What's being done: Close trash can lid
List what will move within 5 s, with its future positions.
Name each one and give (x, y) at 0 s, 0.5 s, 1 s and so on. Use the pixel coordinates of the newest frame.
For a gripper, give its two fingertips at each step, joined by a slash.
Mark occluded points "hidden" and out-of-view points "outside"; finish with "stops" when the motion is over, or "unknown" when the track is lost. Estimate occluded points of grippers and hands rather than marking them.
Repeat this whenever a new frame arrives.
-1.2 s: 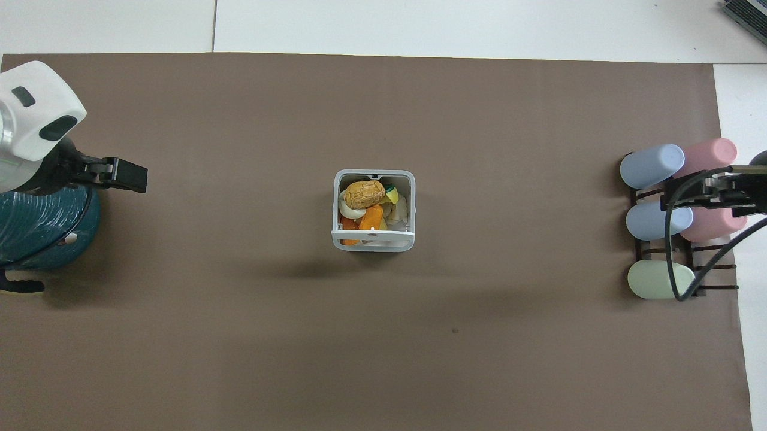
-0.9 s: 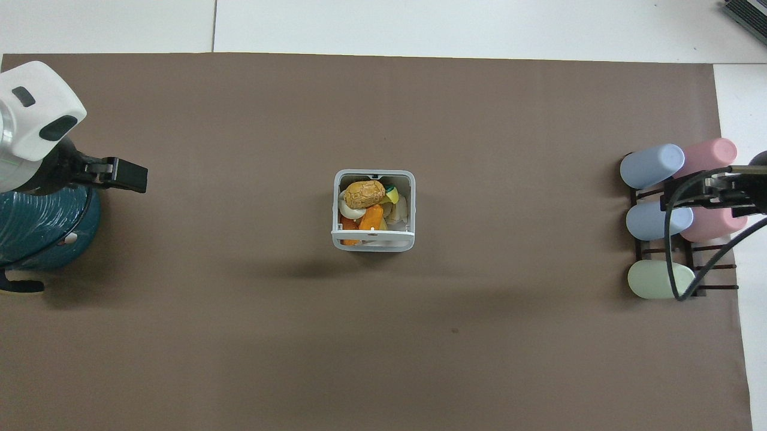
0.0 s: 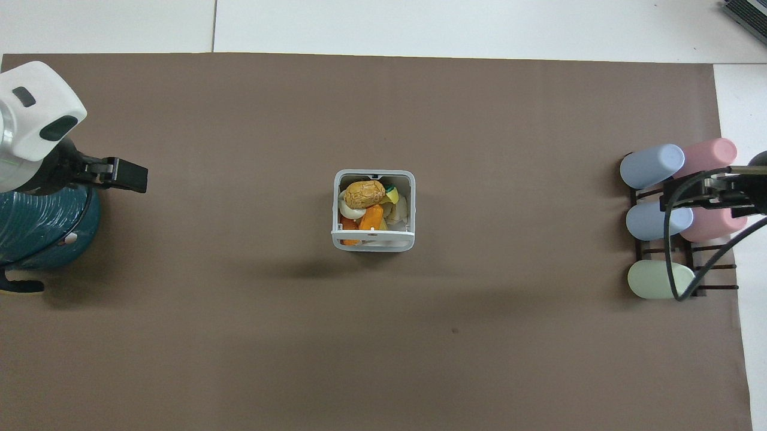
white trash can lid: (374, 238) (374, 238) (374, 238) (374, 238) (374, 238) (374, 238) (374, 236) (374, 221) (374, 214) stops
robot's left gripper: (139, 183)/(74, 180) (139, 183)/(75, 180) (157, 185)/(94, 181) (258, 218)/(196, 216) (325, 246)/(292, 249) (351, 256)/(341, 258) (363, 237)/(362, 237) (368, 210)/(368, 210) (360, 196)/(359, 196) (365, 189)/(365, 189) (367, 188)/(366, 188)

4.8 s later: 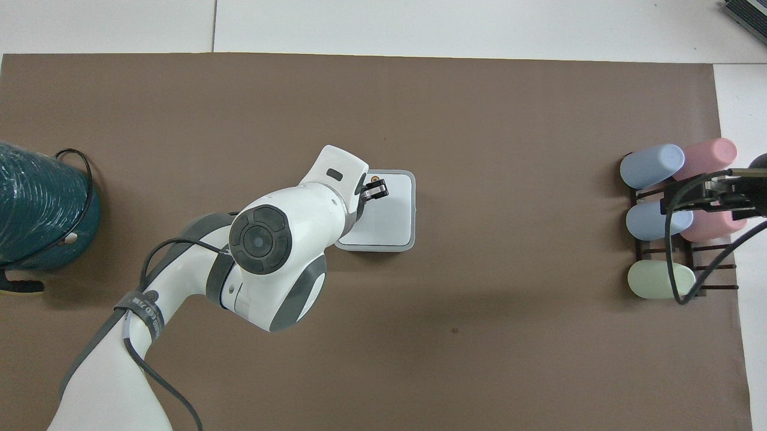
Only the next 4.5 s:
robot's left gripper: (367, 188)/(366, 188) (367, 188)/(367, 188) (368, 187)/(367, 187) (358, 187)/(357, 187) (294, 170)/(293, 170) (170, 171)/(169, 171) (123, 184)/(121, 184) (145, 185)/(94, 181) (152, 185)/(88, 179) (151, 185)/(86, 179)

